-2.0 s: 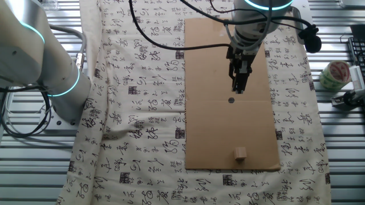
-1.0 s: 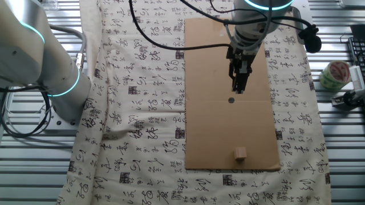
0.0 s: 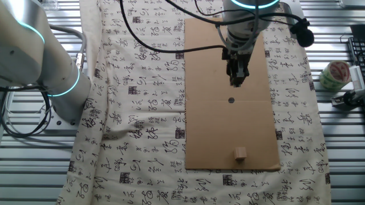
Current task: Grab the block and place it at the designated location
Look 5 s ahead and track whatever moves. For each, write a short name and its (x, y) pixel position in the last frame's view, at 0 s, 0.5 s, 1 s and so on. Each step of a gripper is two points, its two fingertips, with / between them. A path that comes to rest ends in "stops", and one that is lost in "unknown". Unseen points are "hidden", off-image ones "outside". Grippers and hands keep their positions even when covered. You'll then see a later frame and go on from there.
gripper: (232, 68)/(234, 85) (233, 76)/(234, 78) (234, 77)/(234, 77) (232, 81)/(232, 81) (230, 85)/(230, 85) (228, 90)/(228, 90) (226, 93)/(226, 93) (224, 100)/(224, 100) (224, 100)/(224, 100) (223, 106)/(223, 106) (225, 110)/(225, 110)

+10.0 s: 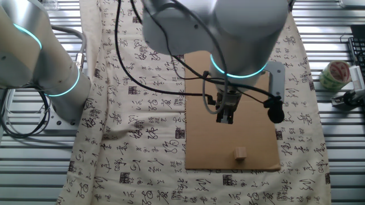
gripper: (224, 114)/(224, 114) (225, 114)/(225, 114) (225, 115)/(225, 115) (225, 123)/(225, 123) (230, 129)/(230, 129) (234, 137)/(234, 137) (234, 139)/(234, 139) (237, 141)/(237, 141) (239, 145)/(239, 145) (238, 146)/(238, 146) (238, 143)/(240, 153)

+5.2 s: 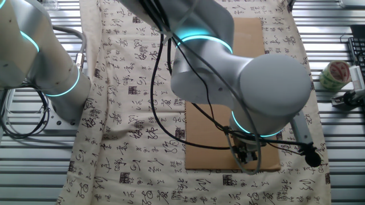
gripper: (239, 142)/(242, 155) (239, 145)/(242, 157) (241, 146)/(243, 159) (242, 150)/(243, 156) (241, 146)/(243, 159) stops

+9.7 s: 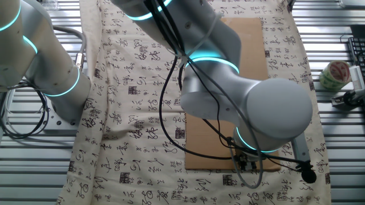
gripper: (239, 149)/(241, 161) (239, 149)/(241, 161) (239, 149)/(241, 161) (239, 149)/(241, 161) (239, 151)/(241, 159) (239, 151)/(241, 159) (240, 150)/(241, 158) (240, 148)/(241, 157) (241, 148)/(243, 157) (244, 146)/(245, 154) (246, 141)/(247, 149)

